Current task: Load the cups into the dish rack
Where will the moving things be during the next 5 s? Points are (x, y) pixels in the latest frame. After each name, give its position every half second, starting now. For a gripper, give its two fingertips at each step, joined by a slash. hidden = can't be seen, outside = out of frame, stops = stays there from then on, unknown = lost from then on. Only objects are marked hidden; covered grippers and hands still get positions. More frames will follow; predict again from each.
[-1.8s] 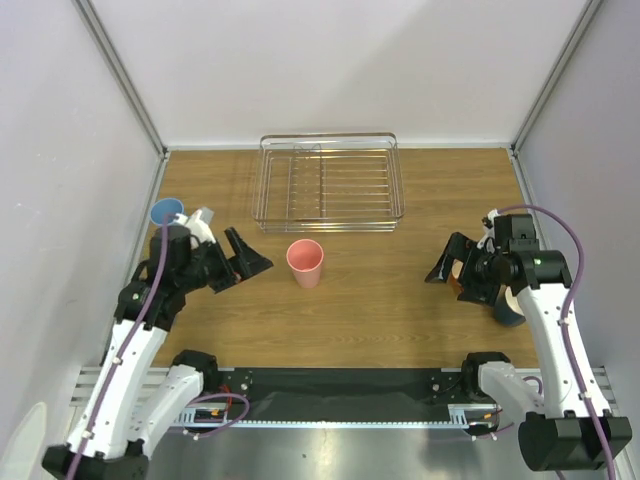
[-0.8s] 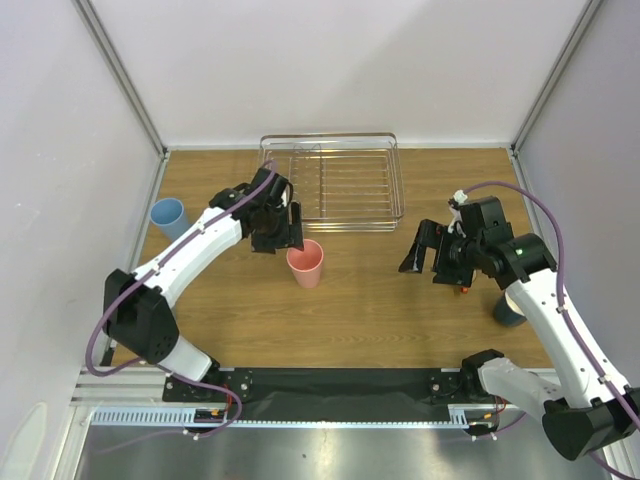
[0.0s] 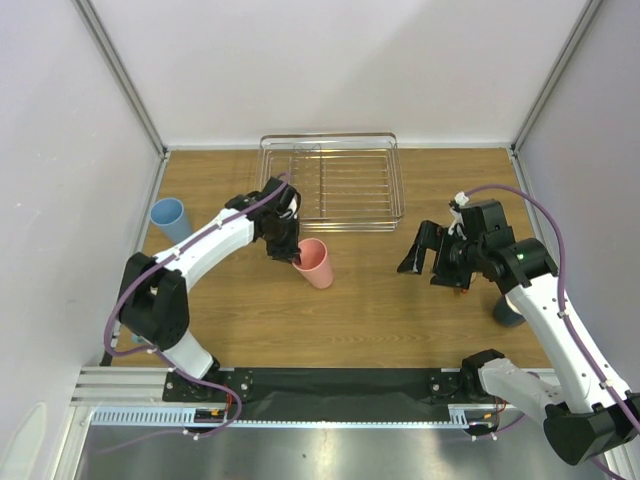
pink plastic cup: (313, 263) (337, 217) (323, 195) (310, 184) (304, 186) (304, 185) (303, 180) (329, 139) (345, 144) (358, 150) (369, 156)
robot's left gripper: (298, 262)/(298, 262) (318, 226)/(318, 226) (310, 200)/(310, 200) (305, 199)/(305, 199) (301, 199)/(301, 199) (305, 200)/(305, 200) (312, 223)/(297, 203) (263, 236)/(271, 221) (239, 261)/(265, 253) (235, 246)/(263, 237) (235, 237)/(264, 227)
robot's right gripper: (399, 269)/(430, 280) (380, 225)/(401, 238) (355, 175)/(361, 190) (335, 181)/(340, 192) (326, 169)/(332, 178) (322, 161)/(327, 168) (319, 157)/(327, 163) (335, 118)/(360, 122) (338, 128)/(363, 126) (363, 133)/(386, 132) (362, 142)/(383, 141)

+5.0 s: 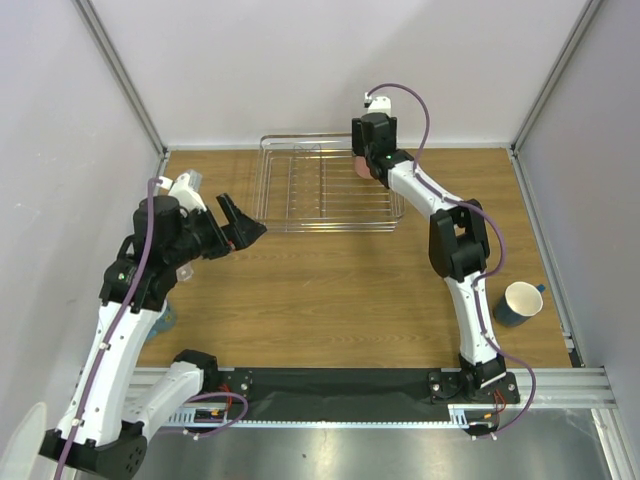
robot's left gripper: (235, 237)/(264, 227) (236, 237)/(265, 227) (237, 237)/(265, 227) (237, 237)/(265, 227) (238, 237)/(266, 227) (238, 237)/(267, 228) (233, 235)/(262, 223) (207, 227)/(230, 216) (181, 204)/(201, 195) (163, 201)/(181, 194) (171, 206)/(187, 200)
robot's right gripper: (362, 142)/(384, 141) (365, 144)/(386, 143) (365, 146)/(386, 145) (364, 148)/(386, 147) (364, 148)/(386, 148) (361, 150)/(389, 148) (357, 142)/(388, 141) (348, 155)/(383, 158) (352, 217)/(384, 214) (379, 214)/(411, 215) (375, 215)/(407, 217)

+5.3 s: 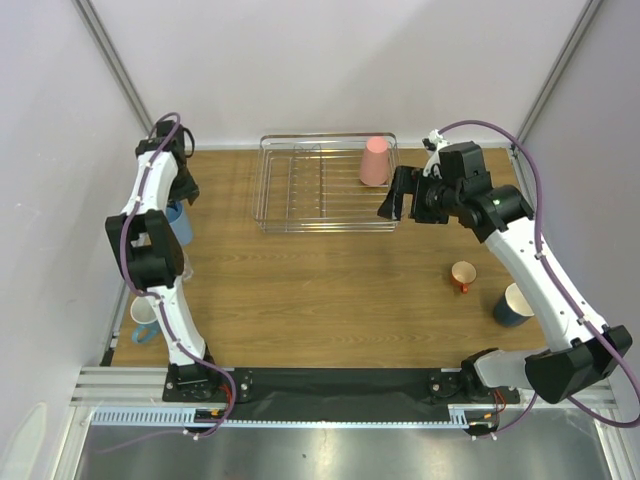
blue plastic cup: (172, 220) (188, 204) (244, 181) (321, 181) (346, 190) (350, 172) (347, 163) (339, 153) (338, 161) (341, 156) (341, 156)
robot's left gripper: (177, 209)/(189, 204) (188, 207)/(188, 207) (261, 153)/(261, 153) (314, 177)/(314, 177) (325, 181)/(325, 181) (331, 166)/(331, 166) (336, 171)/(326, 158) (255, 187)/(269, 168) (218, 233)/(250, 221) (207, 239)/(240, 228) (203, 243)/(236, 231)
robot's right gripper: (379, 212)/(411, 214) (382, 206)/(414, 207) (381, 195)/(411, 200) (398, 157)/(412, 170) (389, 151)/(395, 167) (378, 147)/(384, 159) (366, 146)/(371, 154) (342, 115)/(363, 120) (329, 150)/(351, 147) (334, 138)/(356, 135) (334, 141)/(355, 139)

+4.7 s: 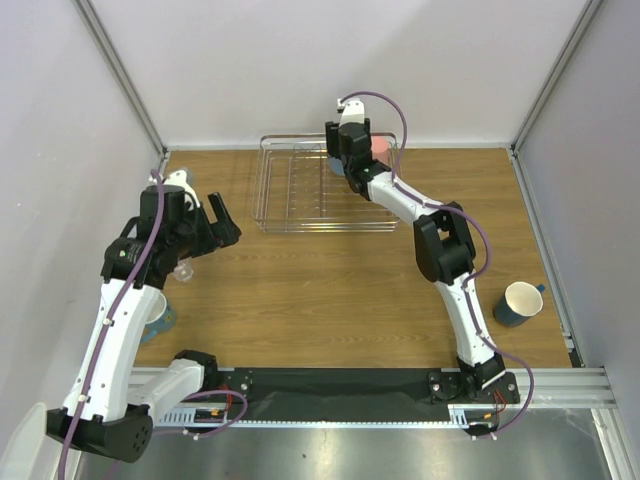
robot's left gripper: (205, 242)/(238, 231) (202, 244)/(235, 233) (200, 246)/(234, 235) (204, 246)/(238, 235) (201, 247)/(233, 236) (209, 242)/(241, 232) (198, 243)/(229, 234) (198, 239)/(227, 230) (182, 251)/(207, 245) (174, 257)/(196, 250) (178, 260)/(195, 255)
robot's right gripper: (334, 139)/(355, 137) (334, 144)/(355, 141) (333, 146)/(353, 144) (325, 147)/(353, 144) (319, 124)/(351, 119) (302, 154)/(331, 140) (339, 211)/(368, 206) (355, 218)/(384, 218) (354, 218)/(384, 217) (357, 218)/(387, 216) (358, 217)/(389, 215)

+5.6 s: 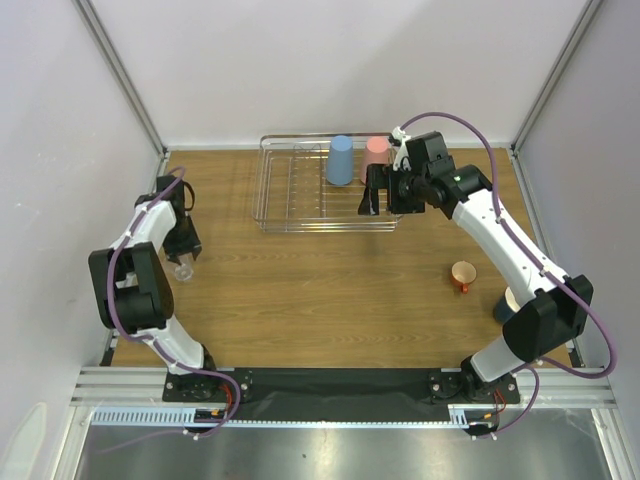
clear drinking glass: (178, 266) (181, 264) (206, 200) (227, 188) (237, 184) (239, 184) (243, 180) (243, 184) (246, 188) (249, 190) (261, 171)
robot's left gripper: (180, 263)/(193, 259) (191, 261)/(191, 261) (210, 192)/(210, 192) (228, 181)/(228, 181) (231, 183)/(231, 183) (231, 182)/(231, 182) (238, 177)/(238, 177) (237, 182)/(237, 182) (239, 185)/(239, 185) (243, 187)/(242, 187) (222, 209)/(233, 190)
robot's right gripper: (360, 211)/(391, 209) (360, 205)/(391, 204) (341, 164)/(365, 173) (284, 132)/(296, 144) (247, 160)/(258, 169) (255, 154)/(269, 161) (259, 167)/(268, 167) (255, 172)/(265, 172) (248, 179)/(256, 179) (247, 180)/(251, 181) (250, 155)/(266, 151)

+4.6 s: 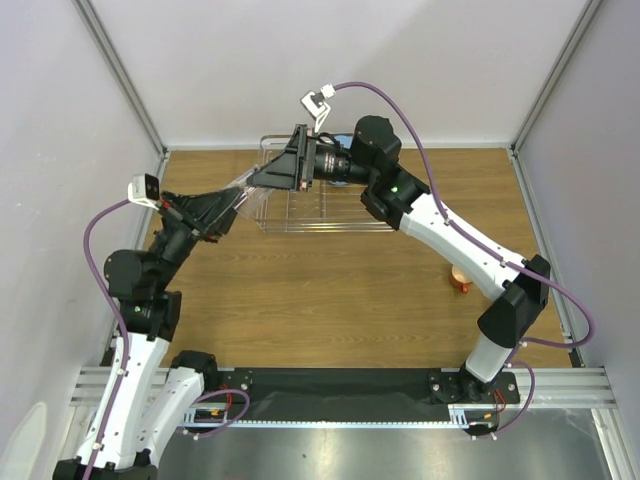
clear drinking glass: (249, 190) (263, 168) hidden hidden hidden hidden hidden hidden hidden hidden hidden
robot's left gripper: (246, 189)/(239, 185) (211, 217)/(227, 199) (190, 270)/(219, 251) (189, 274)/(220, 258) (188, 278)/(221, 262) (188, 279)/(221, 263) (188, 278)/(221, 263) (190, 277)/(223, 262) (191, 274)/(224, 259) (195, 272)/(227, 257) (197, 270)/(229, 256)
robot's right gripper: (247, 181)/(251, 181) (253, 153)/(270, 148) (264, 177)/(281, 170) (264, 177)/(281, 171) (267, 189)/(283, 183) (267, 192)/(283, 185) (268, 197)/(284, 191) (268, 195)/(284, 189) (267, 195)/(283, 189) stops

